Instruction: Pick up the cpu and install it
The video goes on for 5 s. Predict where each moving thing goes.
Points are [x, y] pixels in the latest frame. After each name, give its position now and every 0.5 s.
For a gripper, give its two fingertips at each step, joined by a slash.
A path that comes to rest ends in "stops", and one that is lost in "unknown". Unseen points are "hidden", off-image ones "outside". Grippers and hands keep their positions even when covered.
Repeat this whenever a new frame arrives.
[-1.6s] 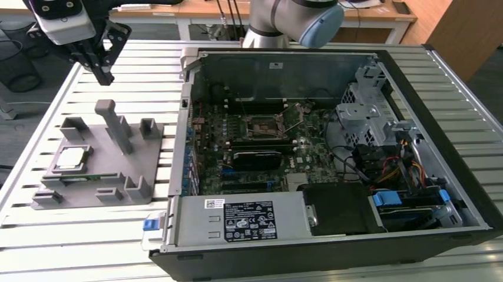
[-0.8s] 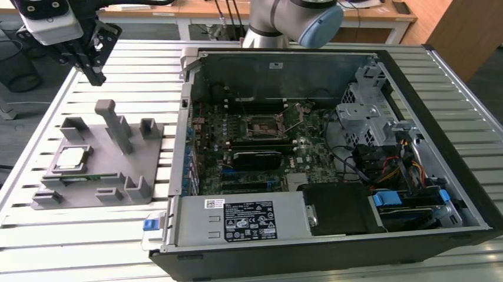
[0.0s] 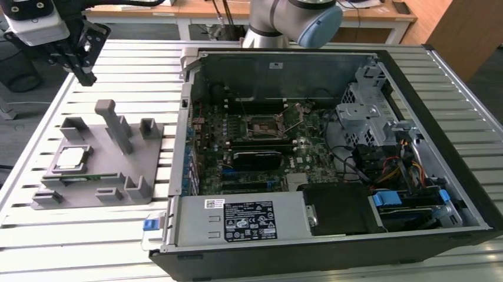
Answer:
gripper: [91, 90]/[91, 90] [87, 91]/[87, 91] [76, 92]/[76, 92] [68, 92]/[67, 92] [63, 94]/[63, 94] [59, 96]/[59, 96] [56, 97]/[56, 97] [50, 99]/[49, 99] [42, 99]/[42, 99] [35, 100]/[35, 100] [31, 100]/[31, 100]

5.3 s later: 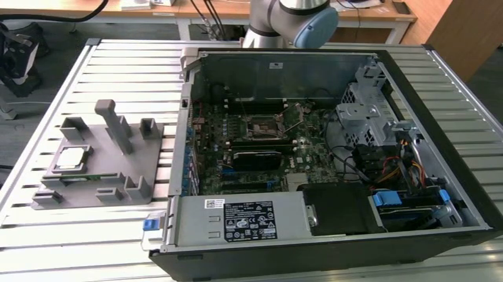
gripper: [29, 100]/[28, 100] [27, 101]/[27, 101] [27, 103]/[27, 103] [28, 105]/[28, 105] [30, 106]/[29, 106] [31, 108]/[31, 108] [32, 112]/[31, 112] [34, 115]/[33, 115] [36, 117]/[33, 118] [43, 119]/[29, 120] [50, 120]/[23, 121]

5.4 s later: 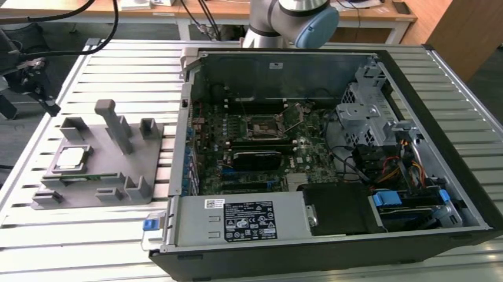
gripper: [54, 120]/[19, 122] [57, 121]/[18, 123] [58, 124]/[19, 126] [60, 127]/[21, 129] [62, 130]/[24, 132] [64, 132]/[26, 134] [65, 134]/[28, 136] [67, 137]/[31, 139] [69, 139]/[33, 141] [70, 140]/[34, 143] [71, 142]/[36, 144]

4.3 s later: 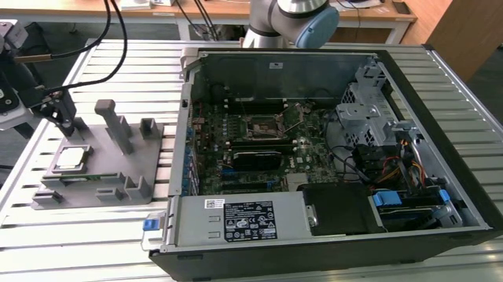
gripper: [70, 140]/[34, 142] [71, 141]/[35, 143] [72, 143]/[37, 145] [73, 144]/[38, 147] [74, 146]/[40, 148] [76, 148]/[41, 150] [77, 150]/[43, 152] [78, 151]/[45, 153] [80, 153]/[46, 155] stops

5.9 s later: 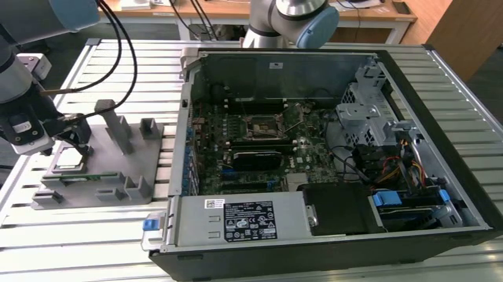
gripper: [83, 158]/[51, 159] [85, 159]/[53, 161] [86, 161]/[54, 162] [86, 160]/[55, 162] [86, 161]/[54, 162] [86, 162]/[55, 163] [85, 163]/[58, 164] [85, 163]/[58, 164] [83, 163]/[61, 164] [82, 162]/[60, 163] [80, 159]/[57, 160]

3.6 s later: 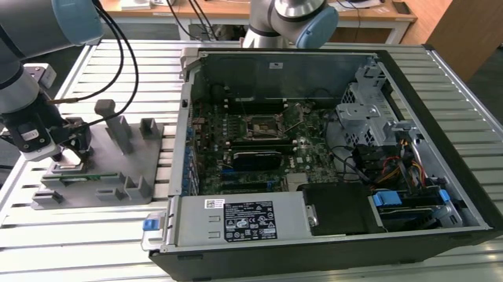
silver square CPU: [71, 157] [69, 156] [68, 154] [67, 152] [66, 150] [64, 149] [63, 147] [61, 146] [59, 145] [58, 143] [57, 141]
gripper: [85, 163]/[58, 164] [83, 163]/[61, 164] [82, 162]/[59, 163] [79, 159]/[56, 160] [78, 157]/[55, 158] [77, 156]/[54, 157] [76, 155]/[53, 156] [74, 153]/[51, 154] [73, 151]/[49, 152] [72, 150]/[48, 150] [71, 148]/[47, 149]

